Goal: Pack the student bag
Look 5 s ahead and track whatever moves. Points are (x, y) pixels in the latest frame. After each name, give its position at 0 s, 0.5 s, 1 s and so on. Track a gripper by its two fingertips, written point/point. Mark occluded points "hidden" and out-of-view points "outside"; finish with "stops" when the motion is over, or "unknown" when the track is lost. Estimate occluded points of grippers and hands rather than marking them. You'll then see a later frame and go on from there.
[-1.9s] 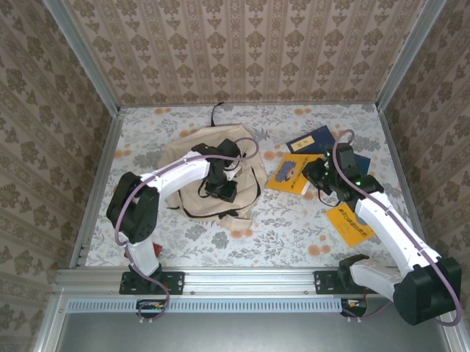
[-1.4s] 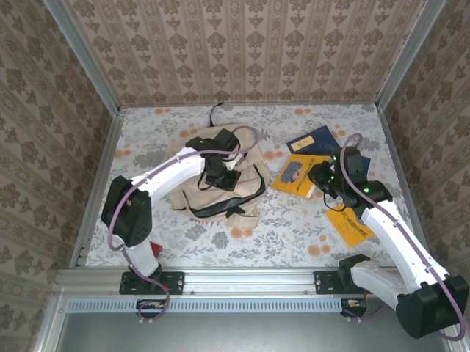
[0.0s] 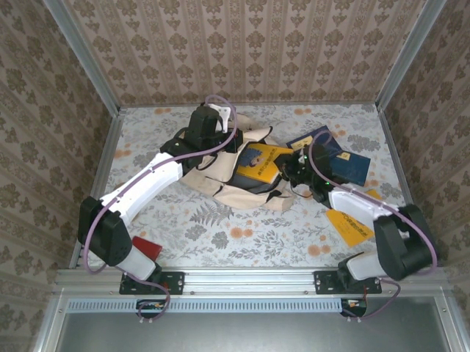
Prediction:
beige backpack: (232, 164) (232, 164) (231, 163) (231, 165) (232, 169) (213, 181) stops
yellow picture book: (264, 163) (254, 155) hidden (235, 155) (231, 157) (217, 168) hidden hidden hidden hidden hidden
navy book with yellow label: (314, 147) (314, 147) (314, 147) (314, 147) (314, 147) (313, 149) (307, 154) (285, 170) (285, 171) (291, 177) (298, 185)
robot's left gripper: (242, 135)/(242, 135) (242, 134)/(242, 134) (237, 131)/(237, 131) (226, 133)/(226, 133) (210, 149)/(210, 149) (191, 153)/(200, 152) (191, 158)/(207, 156) (204, 160)/(220, 158) (206, 161)/(228, 159) (211, 164)/(233, 162) (233, 171)/(255, 169)
robot's right gripper: (273, 161)/(275, 163) (244, 149)/(245, 152) (226, 146)/(229, 154) (249, 151)/(256, 165) (298, 158)/(309, 171) (303, 145)/(315, 155) (294, 150)/(307, 160) (268, 165)/(283, 175) (277, 149)/(297, 159) (282, 157)/(303, 166) (293, 196)/(314, 207)

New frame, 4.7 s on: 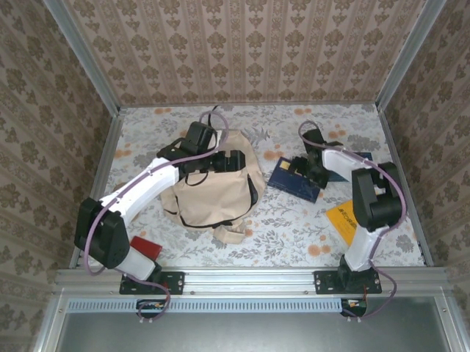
navy book with yellow label: (295, 180) (300, 189) (302, 197) (294, 201) (291, 203) (291, 203) (290, 199) (278, 182) (250, 149) (241, 138) (243, 138)
robot's left gripper: (219, 165)/(242, 163) (244, 175)/(264, 172) (261, 187)/(276, 183) (271, 201)/(280, 198) (268, 201)/(279, 197) (269, 203)/(281, 199) (276, 199)/(282, 195) (274, 186)/(275, 185) (239, 145)/(240, 144) (234, 140)/(234, 138) (235, 139)/(236, 137)
robot's right gripper: (293, 174)/(314, 184) (292, 200)/(313, 211) (300, 189)/(316, 195) (294, 195)/(308, 202) (290, 196)/(303, 204) (290, 197)/(303, 205) (288, 195)/(301, 204) (288, 192)/(303, 202) (268, 169)/(277, 186) (256, 148)/(257, 165) (256, 146)/(254, 157)

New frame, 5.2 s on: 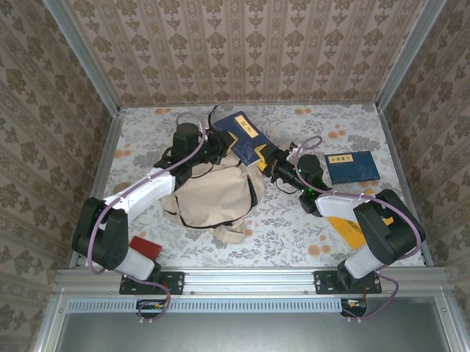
beige backpack: (211, 181) (211, 181) (211, 181) (211, 181) (213, 181) (220, 180) (227, 177) stops
navy book with yellow label: (243, 139) (262, 151) (307, 162) (307, 170) (308, 171) (310, 174) (297, 171) (274, 173) (251, 167) (239, 161) (237, 162)
robot's left gripper: (235, 140)/(235, 139) (223, 161)/(232, 151) (209, 174)/(227, 173) (215, 194)/(232, 200) (219, 202)/(230, 207) (227, 192)/(227, 192) (241, 151)/(241, 151) (241, 147)/(241, 147) (236, 148)/(236, 148) (232, 147)/(232, 147) (228, 145)/(228, 145)
robot's right gripper: (256, 149)/(255, 155) (271, 158)/(271, 160) (312, 167)/(314, 169) (313, 175)/(314, 177) (314, 176)/(315, 177) (315, 177)/(317, 179) (315, 177)/(316, 179) (281, 178)/(282, 179) (252, 170)/(254, 171) (233, 162)/(236, 164) (238, 161)/(249, 169)

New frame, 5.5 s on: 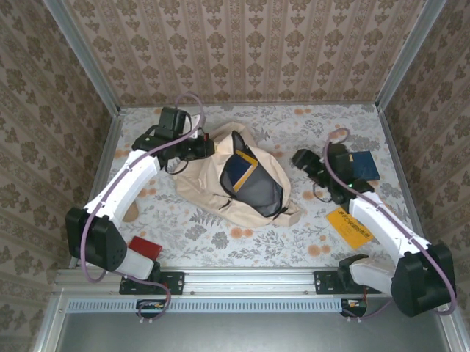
beige backpack: (232, 178) (224, 180) (217, 182) stops
teal-blue book with yellow label: (352, 167) (352, 167) (352, 167) (328, 173) (309, 178) (307, 179) (306, 183) (303, 189) stops
robot's left gripper: (214, 149)/(214, 149) (195, 151)/(199, 150) (195, 154)/(209, 151) (219, 161)/(235, 158) (224, 163)/(246, 158) (225, 164)/(247, 160) (239, 173)/(260, 170) (266, 176)/(283, 173) (284, 196)/(297, 195) (284, 203)/(293, 202) (285, 204)/(290, 203)
robot's right gripper: (296, 157)/(310, 168) (330, 157)/(345, 172) (326, 162)/(343, 174) (306, 168)/(322, 179) (288, 167)/(305, 179) (310, 162)/(327, 175) (312, 184)/(329, 199) (297, 192)/(313, 205) (311, 187)/(323, 195) (311, 188)/(323, 194) (307, 190)/(319, 195)

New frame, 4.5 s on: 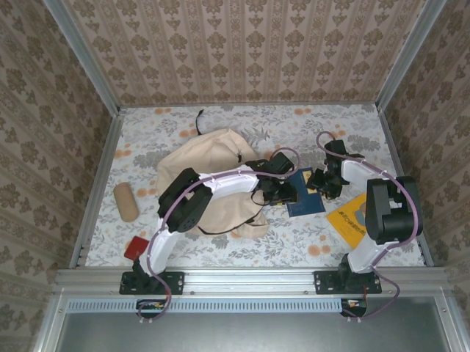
teal-blue book with yellow label: (303, 192) (303, 191) (302, 191) (293, 180) (285, 169) (276, 160) (271, 157) (263, 153) (255, 142) (253, 129) (254, 128)
robot's left gripper: (284, 203)/(293, 202) (285, 204)/(290, 203) (285, 204)/(290, 203) (284, 204)/(292, 202) (266, 173)/(281, 168) (247, 167)/(260, 157) (256, 159)/(263, 151) (259, 152)/(259, 152) (241, 139)/(242, 138) (242, 130)/(242, 129) (243, 129)/(243, 128)
robot's right gripper: (311, 188)/(323, 194) (307, 190)/(319, 195) (306, 190)/(316, 193) (312, 192)/(312, 193) (306, 179)/(307, 179) (286, 162)/(286, 162) (281, 159)/(281, 159) (284, 159)/(289, 164) (273, 160)/(281, 176) (262, 142)/(262, 159) (265, 140)/(264, 151)

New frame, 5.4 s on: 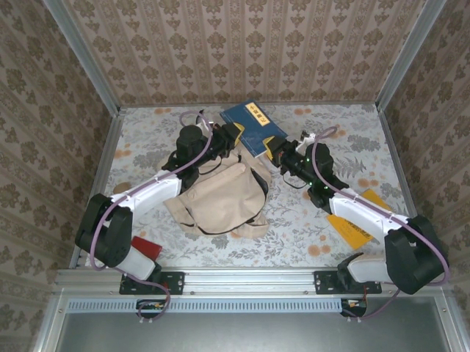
beige backpack: (214, 183) (214, 183) (214, 183) (214, 183) (214, 183) (214, 183) (218, 182) (219, 182) (219, 182) (221, 180) (223, 179)
teal-blue book with yellow label: (253, 128) (280, 142) (296, 151) (300, 155) (300, 156) (301, 157) (297, 163) (294, 176) (302, 182) (299, 181) (292, 178)
robot's left gripper: (242, 130)/(242, 128) (214, 161)/(226, 150) (217, 184)/(236, 183) (230, 203)/(246, 206) (237, 201)/(239, 202) (236, 196)/(236, 196) (230, 157)/(230, 157) (230, 149)/(237, 148) (236, 198)/(255, 200) (242, 200)/(246, 201) (232, 175)/(232, 175)
robot's right gripper: (265, 141)/(265, 143) (288, 152)/(289, 154) (306, 162)/(308, 164) (306, 164)/(308, 165) (306, 165)/(308, 167) (308, 166)/(310, 167) (309, 171)/(310, 173) (301, 186)/(303, 187) (311, 189)/(313, 190) stops

